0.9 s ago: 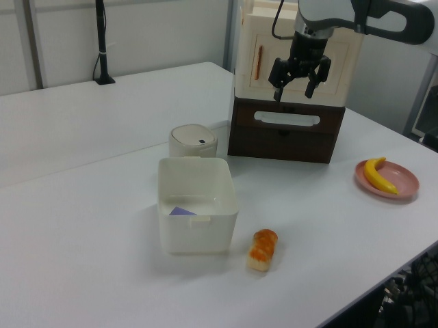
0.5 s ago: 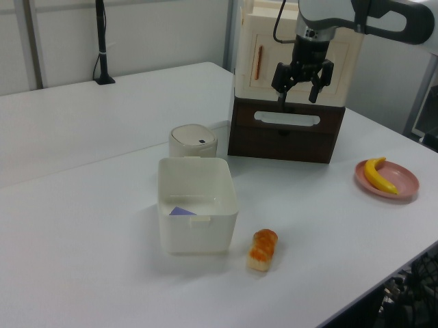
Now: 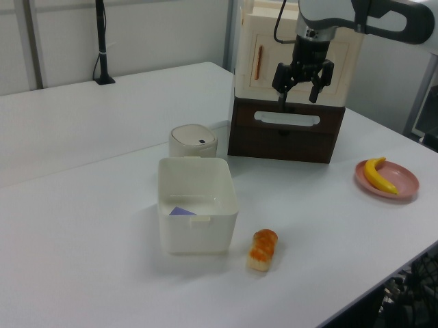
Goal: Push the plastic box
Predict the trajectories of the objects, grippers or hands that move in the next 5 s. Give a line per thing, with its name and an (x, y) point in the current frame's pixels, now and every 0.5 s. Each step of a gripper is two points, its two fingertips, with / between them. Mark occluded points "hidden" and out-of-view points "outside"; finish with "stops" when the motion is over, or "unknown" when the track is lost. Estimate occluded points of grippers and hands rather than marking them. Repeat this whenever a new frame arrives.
white plastic box: (197, 205) (197, 205) (197, 205) (197, 205) (197, 205) (197, 205) (197, 205) (197, 205) (197, 205) (196, 205) (180, 204)
gripper: (312, 103)/(283, 106) (311, 101)/(282, 104) (311, 101)/(282, 104) (311, 101)/(282, 104) (306, 111)/(286, 120) (303, 133)/(303, 148) (281, 169)/(288, 187) (269, 180)/(275, 200) (254, 182)/(257, 204) (246, 184)/(249, 206) (226, 184)/(229, 208)

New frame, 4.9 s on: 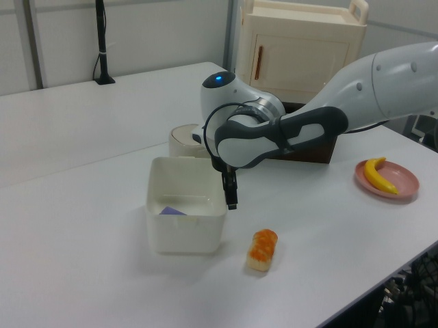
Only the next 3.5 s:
white plastic box: (186, 205) (157, 202) (149, 201) stops
gripper: (230, 185)/(233, 208) (208, 186)/(207, 210) (197, 174)/(194, 198) (230, 142)/(225, 166) (292, 105)/(266, 115) (313, 98)/(283, 102) stops

